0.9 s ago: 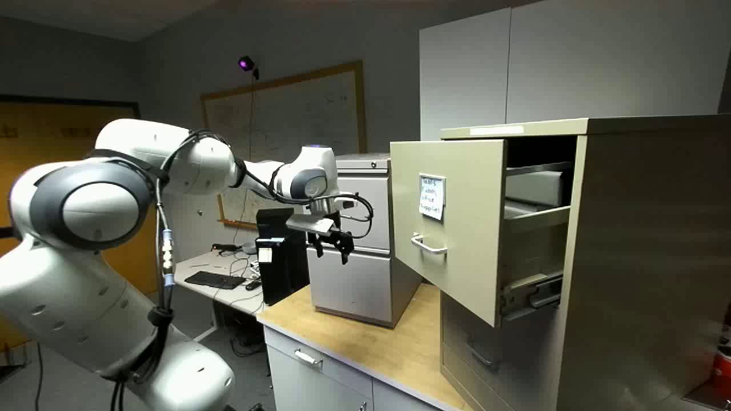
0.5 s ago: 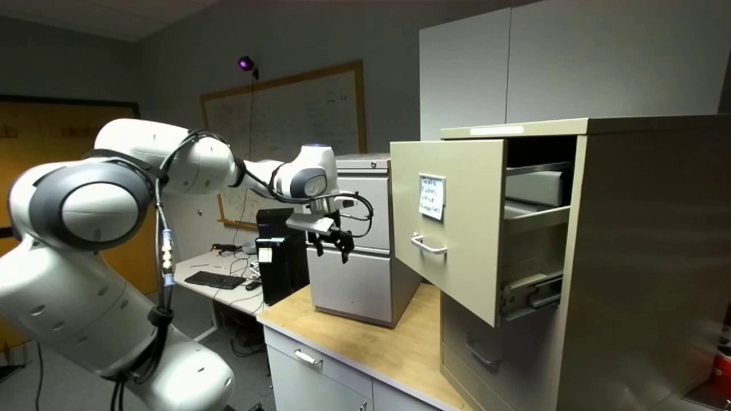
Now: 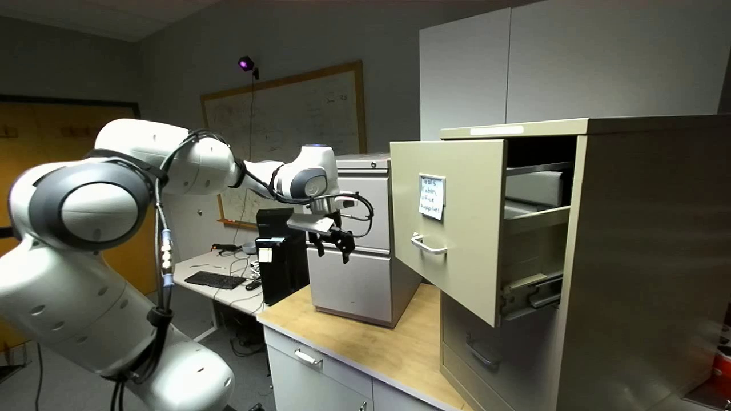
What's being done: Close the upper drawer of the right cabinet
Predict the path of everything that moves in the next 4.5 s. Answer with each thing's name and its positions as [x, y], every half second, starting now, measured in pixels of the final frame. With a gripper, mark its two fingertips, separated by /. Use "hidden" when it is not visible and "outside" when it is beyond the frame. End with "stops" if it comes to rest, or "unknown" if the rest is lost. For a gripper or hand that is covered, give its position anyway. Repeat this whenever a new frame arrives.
beige drawer with paper label: [471, 221] [471, 221] [471, 221] [471, 221] [471, 221] [478, 220] [486, 217] [495, 214] [503, 212] [508, 210]
gripper: [344, 261]/[322, 255] [351, 252]/[330, 247] [360, 248]/[353, 246] [375, 238]/[375, 238] [396, 211]/[396, 211] [407, 206]/[407, 205] [419, 204]/[419, 204] [439, 201]/[438, 201] [449, 199]/[449, 199] [457, 197]/[457, 197]

